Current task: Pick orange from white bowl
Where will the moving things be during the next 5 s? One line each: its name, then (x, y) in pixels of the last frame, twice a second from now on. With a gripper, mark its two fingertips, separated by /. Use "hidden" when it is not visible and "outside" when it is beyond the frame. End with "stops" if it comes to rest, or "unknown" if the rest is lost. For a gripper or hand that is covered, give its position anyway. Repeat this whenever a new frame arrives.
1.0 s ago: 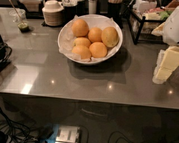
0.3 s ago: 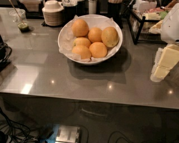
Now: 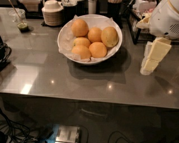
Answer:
robot gripper: (145, 73)/(137, 26) (127, 61)/(117, 16) (109, 50)/(100, 8) (106, 49)/(96, 11) (102, 48)/(92, 14) (101, 48)/(92, 16) (105, 48)/(98, 18) (108, 49)/(102, 20) (107, 48)/(102, 23) stops

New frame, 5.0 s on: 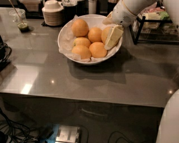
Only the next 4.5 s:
large speckled orange: (110, 37) (110, 37) (110, 37) (110, 37) (111, 36) (113, 33) (113, 27) (113, 23) (110, 22) (111, 26)
robot gripper: (107, 48)/(103, 23) (109, 49)/(106, 25) (110, 49)/(107, 28) (109, 48)/(108, 29) (110, 47)/(109, 28) (112, 45)/(110, 24) (112, 42)/(109, 16) (111, 40)/(108, 9) (109, 42)/(102, 6) (109, 47)/(103, 9)

